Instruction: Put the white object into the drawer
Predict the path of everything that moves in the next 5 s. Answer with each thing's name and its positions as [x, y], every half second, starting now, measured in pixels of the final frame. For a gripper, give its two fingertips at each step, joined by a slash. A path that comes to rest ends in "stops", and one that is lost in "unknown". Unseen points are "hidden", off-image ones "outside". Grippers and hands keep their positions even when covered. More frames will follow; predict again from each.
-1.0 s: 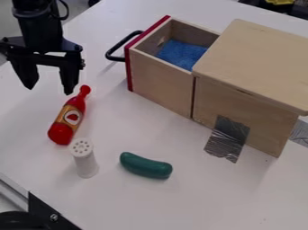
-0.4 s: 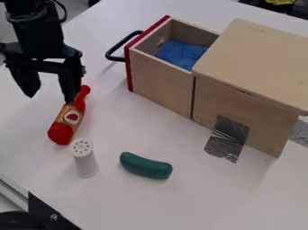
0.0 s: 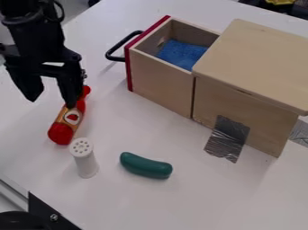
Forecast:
white salt shaker: [84, 158] [84, 158] [84, 158] [84, 158] [83, 157] [79, 156] [79, 145] [89, 113] [115, 66] [138, 33] [165, 28]
black robot gripper: [33, 101]/[71, 109] [39, 116]/[76, 125] [46, 130]/[82, 142] [52, 145]/[87, 158] [56, 150]/[86, 162] [58, 155]/[80, 163] [58, 144]/[80, 151] [69, 111]/[92, 118] [96, 61]/[120, 64] [119, 28]/[142, 29] [147, 23]/[170, 25]

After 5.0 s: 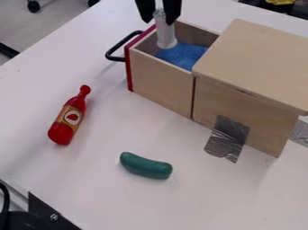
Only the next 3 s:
white salt shaker: [165, 28] [172, 47] [170, 51] [169, 55] stops
black robot gripper: [147, 23]/[170, 25] [153, 40]/[176, 44] [140, 36]/[169, 41] [127, 32]/[163, 38] [102, 47]/[137, 56] [84, 56]/[117, 67] [84, 56]/[116, 67]

